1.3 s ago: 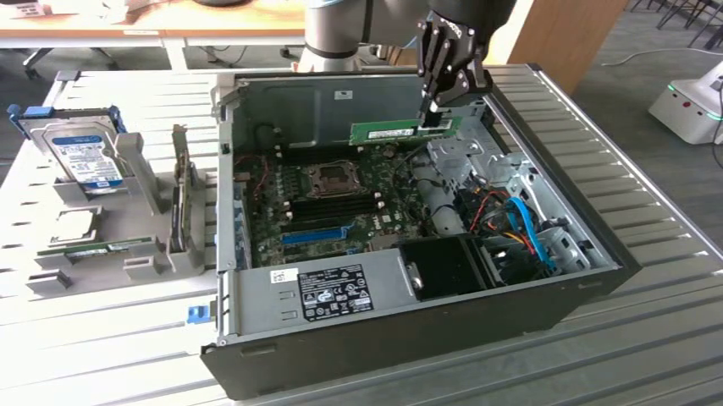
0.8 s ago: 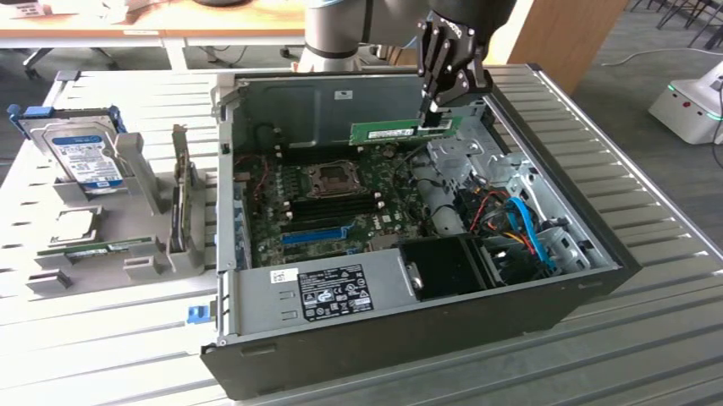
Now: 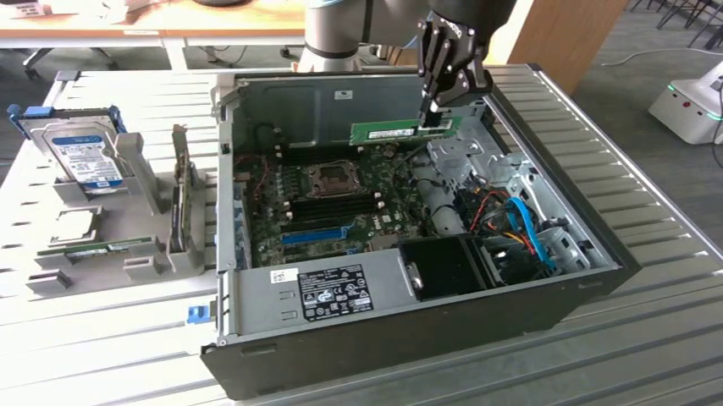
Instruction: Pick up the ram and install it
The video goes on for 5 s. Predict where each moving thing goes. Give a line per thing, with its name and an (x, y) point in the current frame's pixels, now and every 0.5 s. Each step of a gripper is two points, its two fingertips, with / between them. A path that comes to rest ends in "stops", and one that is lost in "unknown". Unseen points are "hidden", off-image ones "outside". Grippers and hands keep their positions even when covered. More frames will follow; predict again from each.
green RAM stick: (406, 131) (402, 131) (398, 131) (395, 132) (391, 132) (388, 132) (384, 133) (379, 133) (374, 133) stops
black robot gripper: (430, 127)/(428, 123) (427, 128)/(425, 123) (423, 128)/(421, 124) (419, 128)/(417, 124) (416, 129)/(414, 124) (413, 129)/(411, 124) (409, 129)/(407, 124) (404, 129)/(401, 125) (398, 130)/(395, 125) stops

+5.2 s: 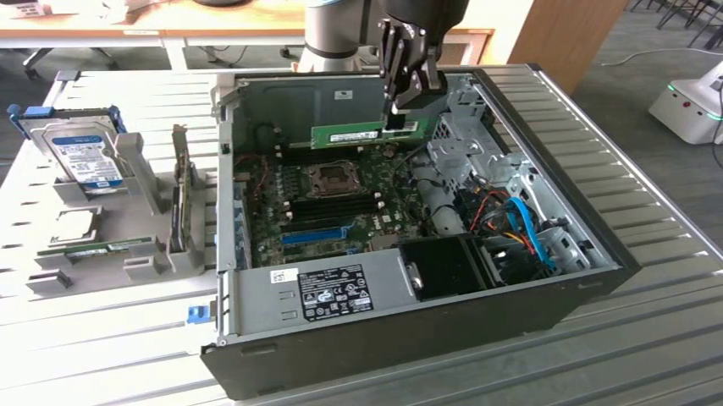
green RAM stick: (371, 133) (369, 130) (368, 128) (366, 124) (363, 118) (361, 113) (360, 111) (360, 112) (360, 117) (358, 123) (357, 129)
black robot gripper: (394, 130)/(392, 125) (393, 127)/(391, 122) (392, 124)/(389, 119) (390, 120)/(388, 115) (387, 114)/(385, 109) (385, 110)/(383, 105) (384, 107)/(382, 103) (384, 107)/(382, 103) (382, 114)/(380, 109) (381, 120)/(380, 115) (380, 125)/(378, 121)

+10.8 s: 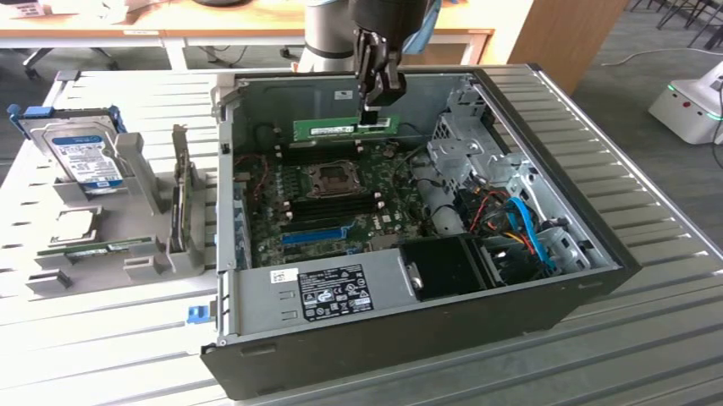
green RAM stick: (347, 129) (347, 131) (347, 133) (346, 137) (345, 141) (345, 146) (344, 150) (344, 154) (344, 158) (343, 162) (342, 166)
black robot gripper: (369, 125)/(368, 121) (369, 127)/(368, 122) (368, 129)/(367, 125) (367, 134)/(366, 130) (366, 139)/(365, 135) (365, 144)/(364, 139) (365, 148)/(364, 143) (364, 151)/(363, 147) (364, 155)/(363, 150) (363, 158)/(362, 154) (363, 163)/(362, 158)

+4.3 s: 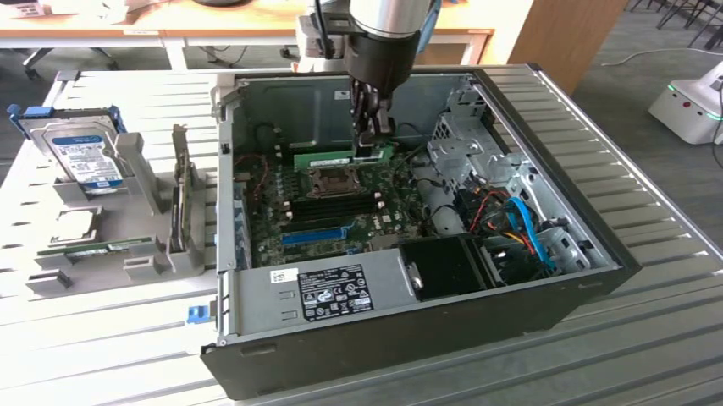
green RAM stick: (343, 160) (343, 164) (342, 168) (341, 172) (341, 176) (340, 180) (339, 184) (338, 188) (338, 191) stops
black robot gripper: (364, 157)/(363, 152) (363, 161)/(362, 156) (362, 165)/(361, 161) (361, 170)/(360, 165) (360, 174)/(359, 169) (359, 178)/(358, 174) (358, 181)/(357, 177) (358, 185)/(357, 180) (357, 188)/(356, 183) stops

